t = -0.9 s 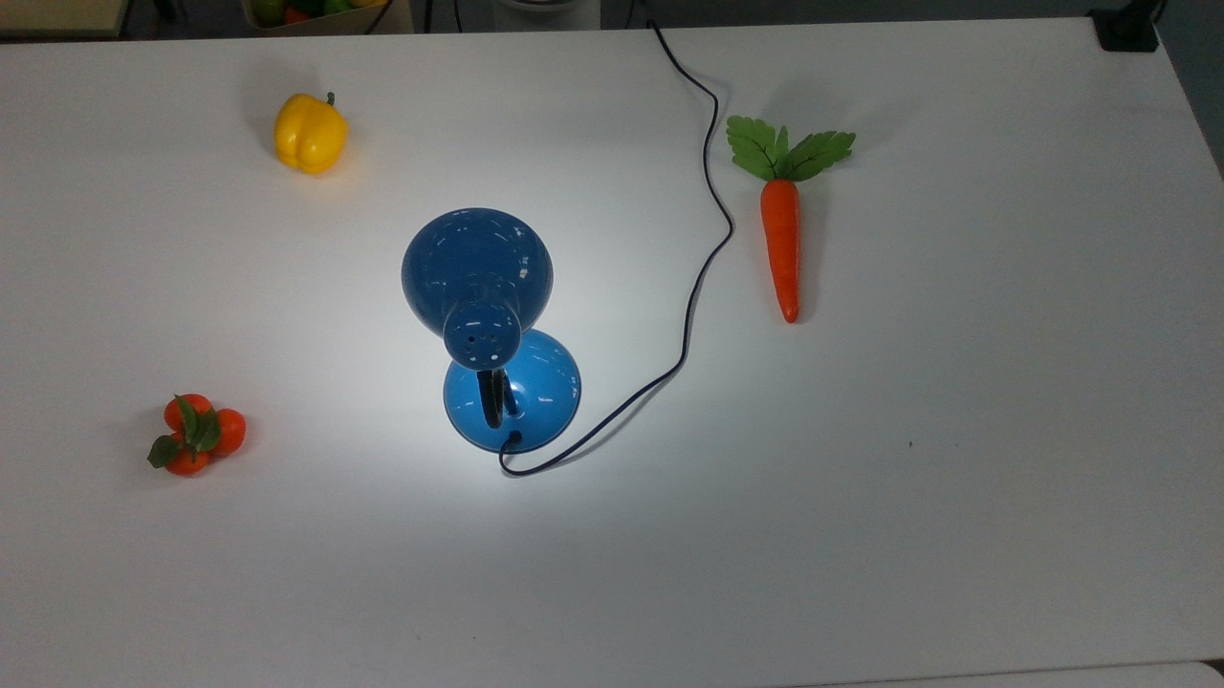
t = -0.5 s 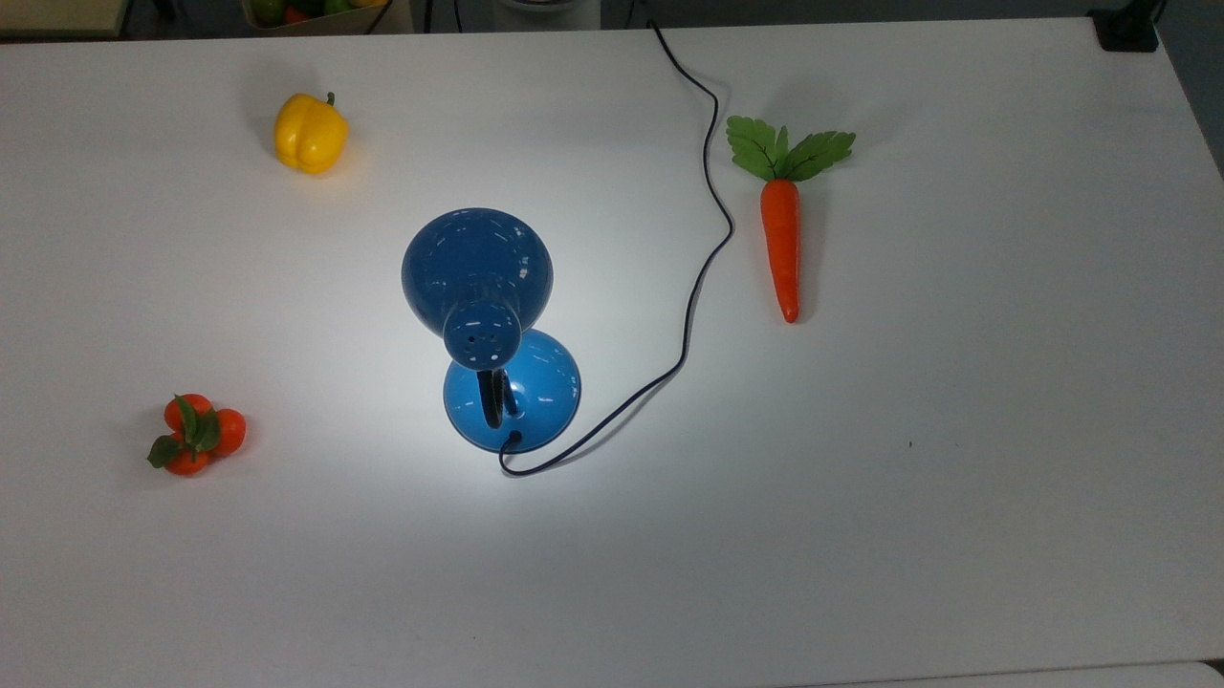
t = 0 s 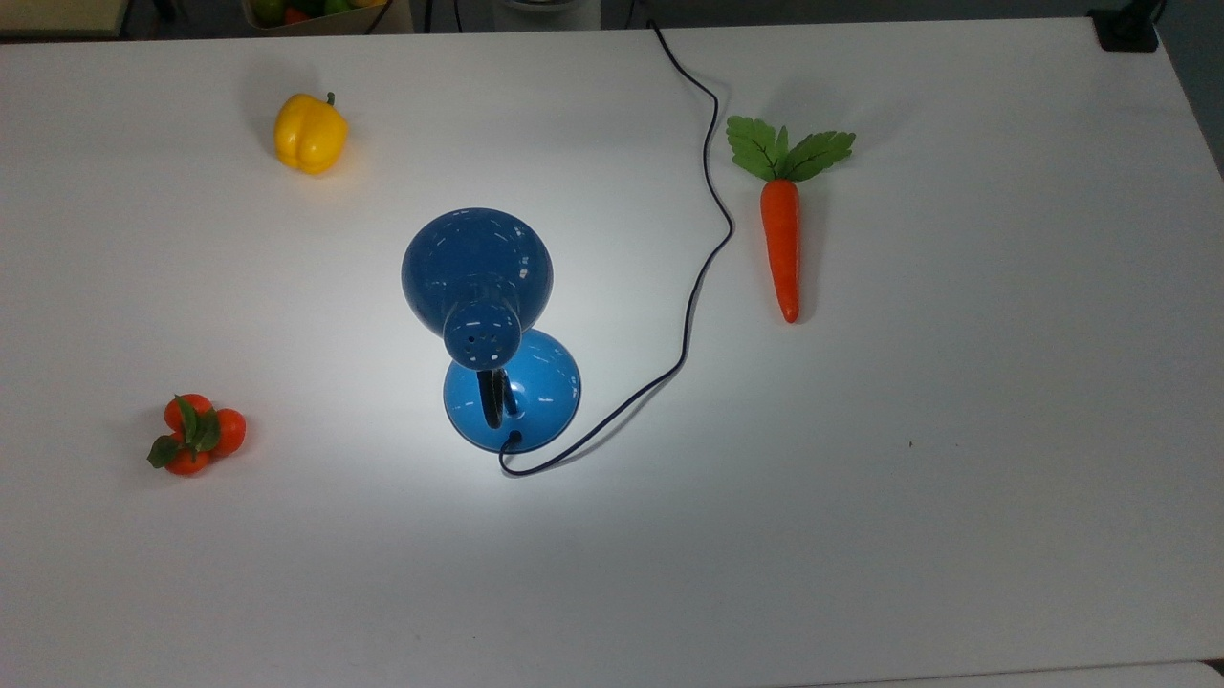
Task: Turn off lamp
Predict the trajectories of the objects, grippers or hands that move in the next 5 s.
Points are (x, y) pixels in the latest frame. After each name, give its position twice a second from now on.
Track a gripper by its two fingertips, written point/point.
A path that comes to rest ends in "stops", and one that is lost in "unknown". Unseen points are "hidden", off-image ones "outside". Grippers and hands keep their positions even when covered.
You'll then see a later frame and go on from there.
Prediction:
black two-finger gripper: outside outside outside (445, 37)/(454, 37) (447, 85)/(456, 85) (451, 176)/(460, 176) (452, 248)/(461, 248) (463, 296)/(473, 296) (482, 322)/(491, 322) (492, 335)/(502, 335) (496, 339)/(506, 339)

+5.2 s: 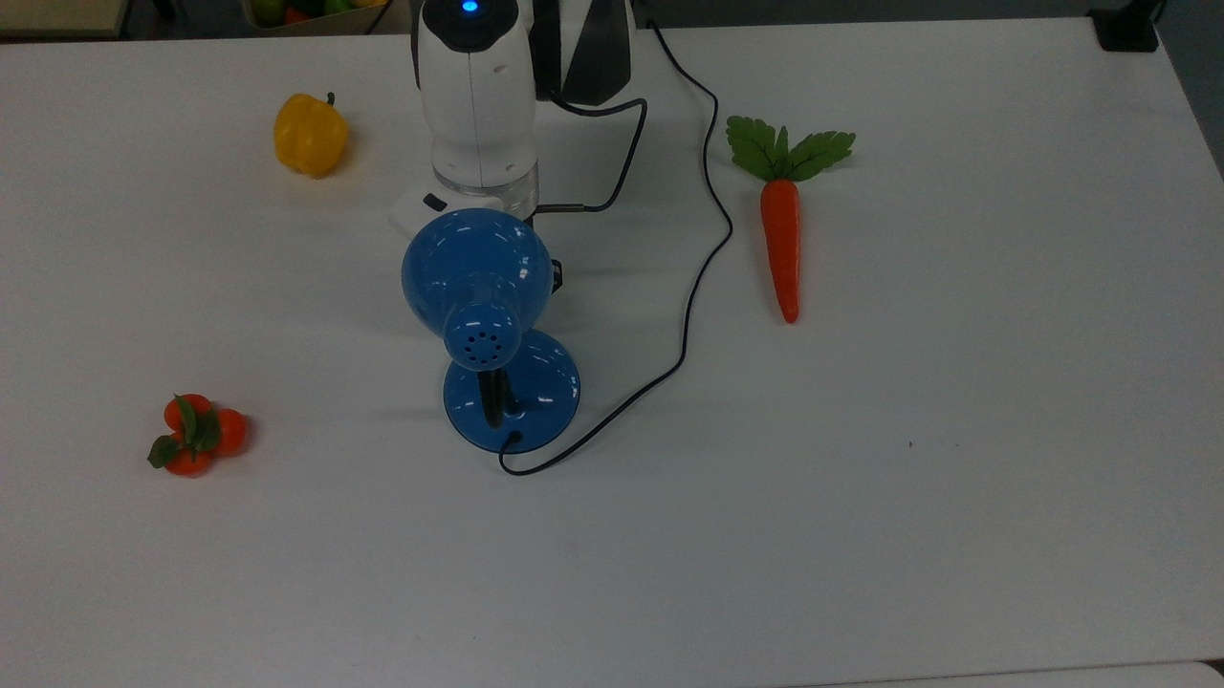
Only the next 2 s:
black two-finger gripper: (497, 340)/(507, 340) (493, 310)/(503, 310) (476, 205)/(484, 205) (459, 120)/(468, 120) (455, 56)/(473, 56)

